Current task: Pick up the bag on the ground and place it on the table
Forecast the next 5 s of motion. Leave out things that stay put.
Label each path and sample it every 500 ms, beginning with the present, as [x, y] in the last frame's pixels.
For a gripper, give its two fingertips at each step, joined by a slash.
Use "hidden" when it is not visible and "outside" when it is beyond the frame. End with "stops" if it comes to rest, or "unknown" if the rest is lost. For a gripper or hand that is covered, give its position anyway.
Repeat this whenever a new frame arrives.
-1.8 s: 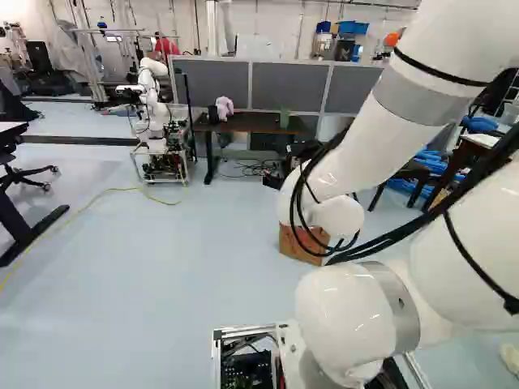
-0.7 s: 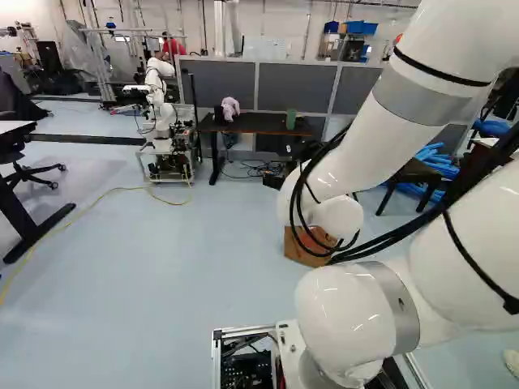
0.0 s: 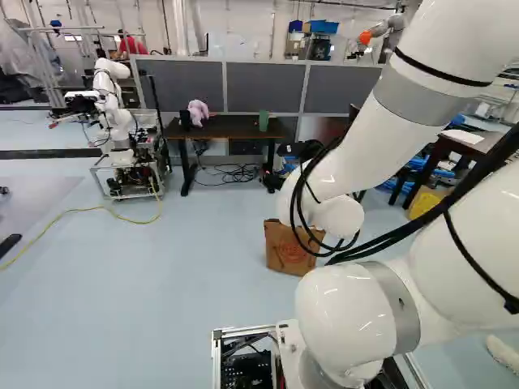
brown paper bag: [294, 247] [289, 254] [292, 264] stops
robot's right gripper: [268, 174]/[304, 173] [268, 174]/[304, 173] [268, 174]/[304, 173] [268, 172]/[303, 171] [268, 174]/[302, 173] [270, 177]/[303, 176] [273, 183]/[305, 182] [275, 192]/[305, 191] [277, 200]/[306, 199] [279, 208]/[307, 206] [281, 215]/[308, 212]

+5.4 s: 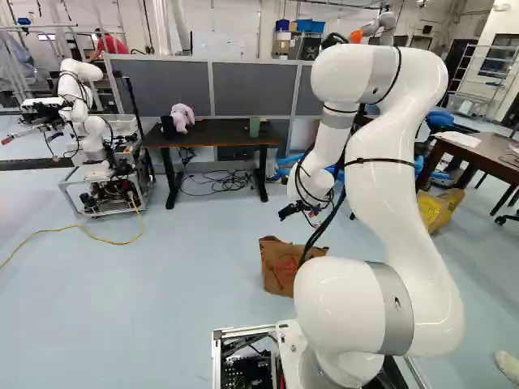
robot's right gripper: [282, 220]/[308, 217] [282, 227]/[306, 221] [282, 237]/[305, 230] [284, 247]/[302, 233] [286, 254]/[298, 235] [286, 259]/[296, 240] [285, 260]/[296, 242] [284, 261]/[294, 243] [283, 266]/[291, 247] [286, 261]/[288, 256] [287, 257]/[287, 256]

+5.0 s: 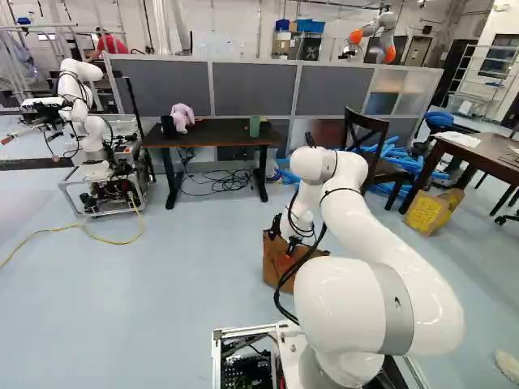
brown paper bag: [294, 263] [293, 260] [292, 259] [290, 259] [289, 258] [287, 256] [287, 253] [289, 251] [291, 248] [294, 246] [297, 242]
robot's right gripper: [287, 257]/[287, 256] [286, 254]/[286, 253] [285, 252]/[285, 252] [284, 252]/[285, 252] [283, 251]/[284, 251] [281, 248]/[282, 247] [280, 245]/[281, 244] [282, 242]/[282, 241] [284, 240]/[285, 240] [286, 238]/[287, 237] [289, 235]/[289, 234]

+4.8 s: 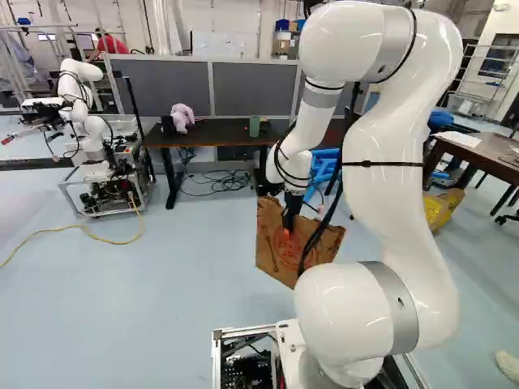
brown paper bag: [296, 244] [299, 240] [302, 235] [303, 230] [306, 225] [308, 220] [311, 213] [313, 207] [316, 200] [320, 192] [321, 189]
robot's right gripper: [288, 236]/[288, 236] [290, 233]/[291, 233] [292, 228]/[292, 227] [293, 222]/[294, 222] [296, 217]/[296, 216] [298, 210]/[298, 210] [299, 203]/[299, 202] [300, 194]/[301, 194] [302, 187]/[303, 187] [305, 178]/[306, 177] [307, 170]/[308, 170]

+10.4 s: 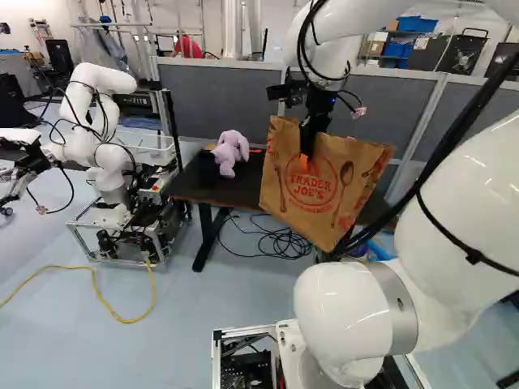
brown paper bag: [319, 182] [315, 177] [310, 171] [305, 167] [301, 162] [294, 160] [289, 159] [288, 159] [288, 162] [288, 164] [288, 166]
robot's right gripper: [305, 167]/[306, 167] [302, 163]/[303, 163] [298, 158]/[299, 158] [293, 154]/[293, 154] [290, 149]/[291, 149] [287, 146]/[287, 146] [285, 142]/[286, 142] [289, 140]/[290, 140] [291, 141]/[292, 141] [290, 146]/[291, 146] [289, 153]/[290, 153]

